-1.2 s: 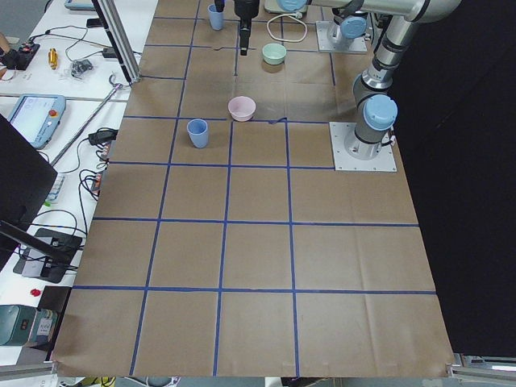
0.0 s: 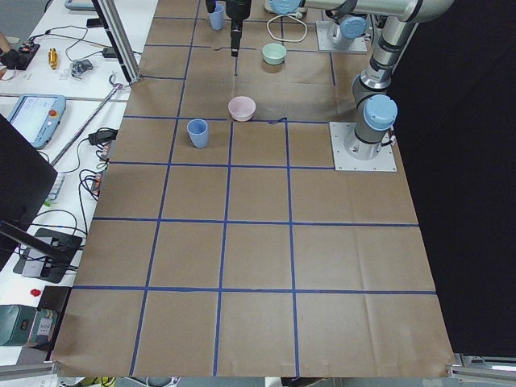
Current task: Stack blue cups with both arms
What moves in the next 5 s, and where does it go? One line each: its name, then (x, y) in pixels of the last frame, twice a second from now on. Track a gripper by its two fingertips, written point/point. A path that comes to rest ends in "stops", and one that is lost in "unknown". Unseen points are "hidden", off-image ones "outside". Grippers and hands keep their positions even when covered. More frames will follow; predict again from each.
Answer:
blue cup: (198, 133) (198, 133) (198, 133) (196, 132) (194, 131) (192, 114) (193, 92) (198, 83) (203, 75) (206, 69) (206, 69)
right gripper: (235, 56)/(235, 52) (211, 88)/(212, 83) (198, 119)/(199, 113) (195, 130)/(196, 124) (194, 128)/(195, 123) (192, 110)/(193, 106) (194, 88)/(194, 84) (199, 79)/(200, 75) (204, 70)/(205, 66) (211, 60)/(212, 56) (221, 47)/(221, 42)

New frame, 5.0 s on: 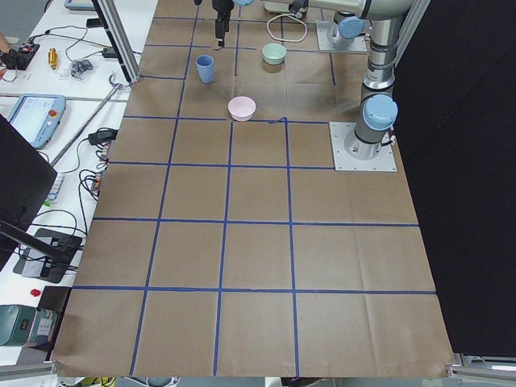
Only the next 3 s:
blue cup: hidden hidden (202, 45) (202, 48) (203, 53) (205, 57) (206, 60)
right gripper: (221, 47)/(222, 42) (231, 50)/(232, 45) (242, 53)/(242, 48) stops
left gripper: outside outside (202, 40)/(203, 36) (202, 40)/(203, 37) (201, 35)/(202, 32) (200, 31)/(201, 27) (199, 28)/(200, 24)

